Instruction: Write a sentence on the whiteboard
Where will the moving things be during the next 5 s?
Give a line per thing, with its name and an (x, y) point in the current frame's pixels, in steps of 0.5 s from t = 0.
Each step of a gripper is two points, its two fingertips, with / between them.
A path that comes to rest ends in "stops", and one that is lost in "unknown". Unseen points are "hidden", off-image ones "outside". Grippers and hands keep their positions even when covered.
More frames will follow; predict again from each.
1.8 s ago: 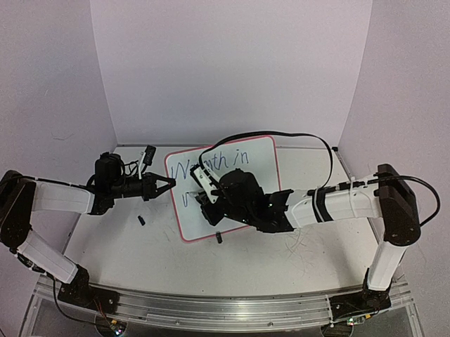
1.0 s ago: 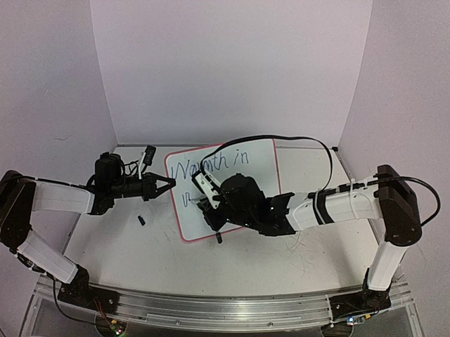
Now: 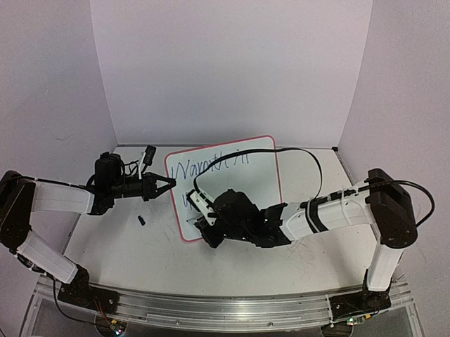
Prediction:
whiteboard marker: (198, 221) (197, 222) (197, 222) (198, 216) (201, 206) (203, 195) (204, 191) (204, 194) (205, 197) (205, 200) (206, 205)
right gripper: (194, 224)/(198, 219) (194, 224)/(197, 220) (194, 224)/(197, 220) (195, 218)/(198, 213) (197, 208)/(201, 204) (200, 197)/(203, 193) (201, 193)/(204, 188) (201, 195)/(204, 191) (202, 198)/(205, 194) (202, 201)/(205, 197) (203, 206)/(206, 202)

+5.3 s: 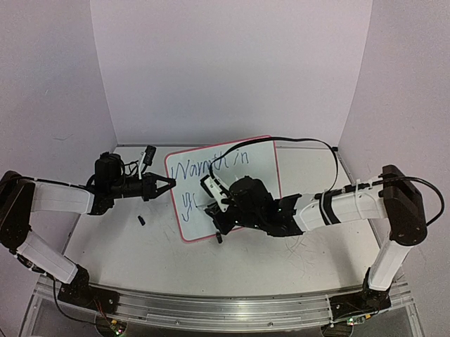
whiteboard marker: (207, 209) (208, 206) (208, 204) (207, 201) (206, 194) (207, 197) (210, 200) (212, 194) (210, 194) (211, 198) (212, 202)
right gripper: (205, 210)/(207, 206) (205, 208)/(208, 204) (205, 205)/(208, 201) (205, 202)/(207, 198) (203, 196)/(207, 192) (205, 199)/(208, 195) (207, 202)/(211, 198) (209, 195)/(213, 191) (208, 195)/(211, 191) (208, 199)/(212, 195) (209, 204)/(212, 199)

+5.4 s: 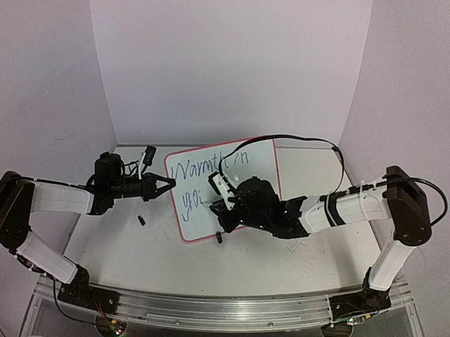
whiteboard marker: (212, 206) (213, 206) (215, 205) (215, 199) (215, 194) (215, 198) (215, 202) (218, 205) (220, 198) (217, 193) (218, 194)
right gripper: (210, 207)/(213, 203) (210, 208)/(214, 203) (212, 207)/(215, 203) (212, 200)/(215, 196) (212, 195)/(215, 191) (212, 199)/(215, 195) (212, 203)/(215, 199) (215, 206)/(218, 202) (217, 199)/(221, 195) (215, 195)/(218, 190) (215, 195)/(219, 191)

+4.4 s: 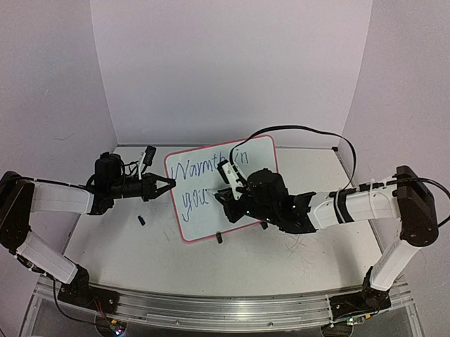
whiteboard marker: (217, 193) (218, 194) (218, 196) (220, 202) (220, 204) (220, 200) (224, 195) (230, 190) (230, 189) stops
right gripper: (214, 194)/(218, 190) (215, 195)/(219, 191) (216, 197)/(219, 193) (217, 204)/(220, 200) (217, 205)/(221, 201) (217, 201)/(220, 197) (221, 196)/(224, 192) (227, 191)/(231, 188) (229, 190)/(232, 186) stops

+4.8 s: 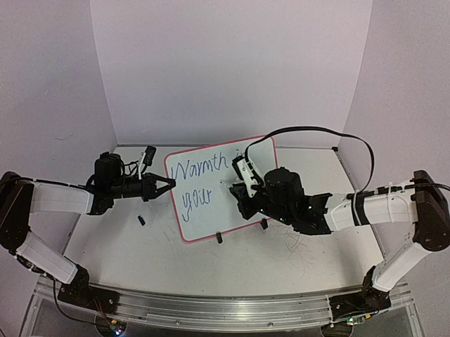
whiteboard marker: (231, 187) (232, 187) (230, 185) (229, 187) (231, 190) (231, 191) (229, 195) (232, 199) (233, 202) (232, 202) (242, 194)
right gripper: (229, 189)/(233, 185) (230, 188)/(233, 184) (228, 186)/(232, 182) (227, 189)/(231, 185) (228, 191)/(232, 187) (228, 192)/(232, 188) (226, 196)/(229, 192) (229, 199)/(233, 195) (230, 203)/(234, 199) (229, 203)/(233, 199) (239, 196)/(243, 191)

